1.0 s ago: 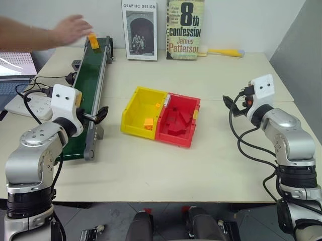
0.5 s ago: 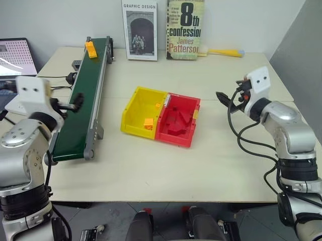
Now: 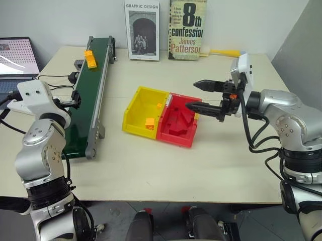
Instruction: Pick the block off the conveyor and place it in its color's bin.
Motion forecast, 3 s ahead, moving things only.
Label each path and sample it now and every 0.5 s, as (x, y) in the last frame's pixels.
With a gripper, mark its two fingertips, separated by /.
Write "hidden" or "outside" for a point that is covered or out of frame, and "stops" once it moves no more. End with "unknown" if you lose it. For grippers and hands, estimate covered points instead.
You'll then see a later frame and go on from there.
orange toy block: (90, 59) (86, 71) (82, 83) (77, 98) (74, 108) (135, 96) (145, 107)
left gripper: (76, 92)/(47, 96) (82, 90)/(54, 95) (83, 90)/(55, 95) (82, 92)/(61, 98) (77, 100)/(66, 105) (144, 95)/(133, 88) (157, 107)/(147, 94)
right gripper: (185, 105)/(193, 84) (185, 105)/(193, 84) (186, 106)/(195, 84) (187, 105)/(195, 83) (187, 105)/(196, 84) (199, 118)/(206, 90) (201, 121)/(210, 94)

